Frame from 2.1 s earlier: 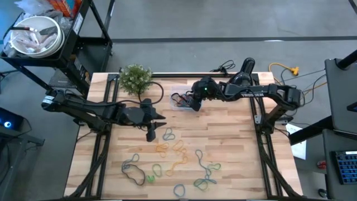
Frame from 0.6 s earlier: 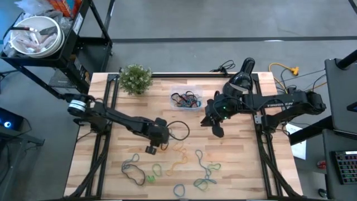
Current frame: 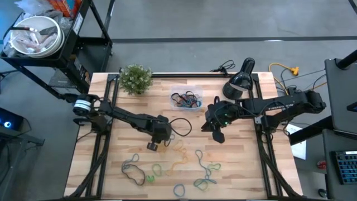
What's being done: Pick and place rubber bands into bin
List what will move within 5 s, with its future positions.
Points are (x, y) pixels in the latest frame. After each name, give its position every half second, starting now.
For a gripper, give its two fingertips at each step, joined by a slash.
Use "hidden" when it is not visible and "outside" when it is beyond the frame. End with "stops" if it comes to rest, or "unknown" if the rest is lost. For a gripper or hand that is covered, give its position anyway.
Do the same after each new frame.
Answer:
light blue rubber band: (168, 134) (169, 134) (171, 133) (174, 127) (177, 120) (179, 111) (181, 102) stops
robot's left gripper: (164, 135)/(162, 139) (164, 136)/(163, 139) (164, 135)/(164, 135) (169, 132)/(169, 132) (175, 116)/(175, 116) (178, 100)/(178, 100) (178, 99)/(178, 99) (178, 98)/(178, 98) (177, 97)/(178, 99) (178, 96)/(178, 99) (177, 100)/(177, 103)
robot's right gripper: (202, 130)/(201, 129) (202, 131)/(202, 129) (202, 130)/(202, 128) (202, 130)/(202, 128) (202, 129)/(202, 127) (201, 128)/(201, 126) (202, 128)/(202, 126) (203, 128)/(203, 127) (203, 131)/(203, 129) (205, 136)/(205, 134) (205, 143)/(204, 141)

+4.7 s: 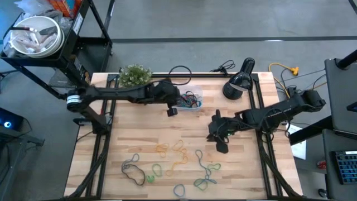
long light blue rubber band: (203, 162) (203, 162) (203, 162) (203, 162) (203, 162) (203, 162) (203, 160) (199, 150) (193, 130) (190, 121) (194, 110)
robot's left gripper: (179, 96)/(180, 99) (174, 106)/(174, 108) (162, 124)/(161, 127) (158, 130)/(158, 132) (158, 132)/(158, 135) (158, 131)/(158, 134) (158, 131)/(158, 133) stops
robot's right gripper: (207, 141)/(207, 139) (204, 143)/(204, 141) (200, 151)/(199, 149) (197, 151)/(197, 149) (198, 151)/(198, 149) (199, 151)/(198, 149) (198, 150)/(198, 150) (195, 139)/(195, 139) (196, 126)/(196, 126) (193, 116)/(193, 116) (194, 96)/(194, 96)

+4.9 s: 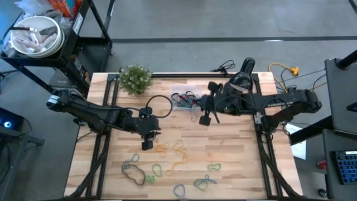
long light blue rubber band: (194, 112) (193, 101) (192, 93) (189, 95) (188, 98) stops
robot's left gripper: (160, 130)/(161, 132) (160, 129)/(161, 131) (163, 130)/(164, 133) (164, 131)/(164, 133) (163, 131)/(164, 133) (163, 131)/(164, 133) (150, 139)/(150, 141) (154, 154)/(154, 156) (155, 162)/(155, 164) stops
robot's right gripper: (193, 101)/(193, 101) (196, 86)/(196, 86) (196, 83)/(196, 83) (189, 86)/(189, 86) (188, 92)/(188, 92) (186, 95)/(187, 93) (184, 106)/(184, 103) (192, 125)/(191, 122) (198, 137)/(197, 135) stops

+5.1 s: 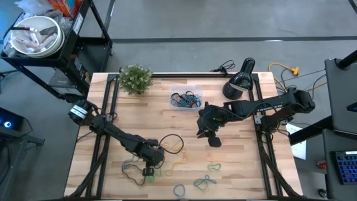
green rubber band: (157, 170) (157, 170) (163, 148) (168, 126) (173, 104) (183, 99) stops
robot's left gripper: (156, 163)/(156, 164) (157, 162)/(157, 162) (163, 148)/(163, 148) (167, 122)/(167, 122) (172, 99)/(172, 99) (179, 94)/(179, 94) (182, 93)/(182, 93) (182, 91)/(183, 94) (183, 102)/(183, 106) (179, 105)/(179, 109) (177, 112)/(177, 116)
robot's right gripper: (198, 138)/(197, 135) (200, 139)/(199, 137) (204, 141)/(203, 140) (204, 140)/(203, 138) (203, 135)/(203, 133) (202, 132)/(202, 130) (202, 132)/(202, 130) (202, 133)/(202, 131) (217, 155)/(217, 153) (215, 160)/(215, 158) (215, 165)/(215, 163)

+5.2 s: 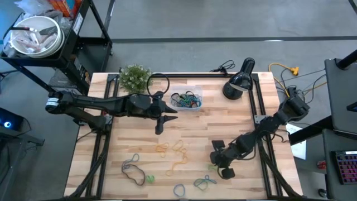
green rubber band: (214, 166) (214, 166) (214, 166) hidden hidden hidden hidden hidden hidden (185, 98) (186, 97)
robot's left gripper: (177, 112)/(177, 116) (177, 113)/(177, 117) (177, 113)/(177, 117) (175, 114)/(176, 118) (167, 117)/(167, 121) (158, 118)/(158, 122) (160, 121)/(160, 124) (162, 120)/(162, 124) (162, 119)/(163, 123) (162, 119)/(163, 123) (160, 122)/(160, 125)
robot's right gripper: (215, 165)/(214, 164) (216, 166)/(215, 164) (216, 163)/(216, 163) (212, 155)/(212, 155) (205, 145)/(205, 145) (195, 118)/(195, 118) (193, 93)/(193, 93) (187, 92)/(187, 92) (187, 94)/(187, 94) (186, 95)/(187, 93) (185, 91)/(187, 87)

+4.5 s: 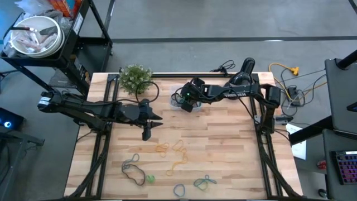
robot's left gripper: (162, 119)/(163, 123) (160, 122)/(160, 125) (143, 136)/(143, 140) (140, 145)/(140, 148) (137, 150)/(137, 153) (138, 151)/(137, 155) (136, 153)/(135, 156) (135, 152)/(135, 155) (135, 151)/(135, 153) (138, 152)/(138, 152) (146, 149)/(146, 149)
robot's right gripper: (186, 95)/(187, 93) (185, 91)/(187, 87) (189, 111)/(189, 108) (199, 133)/(198, 131) (205, 138)/(205, 135) (205, 139)/(205, 137) (206, 140)/(205, 138) (205, 139)/(205, 137) stops

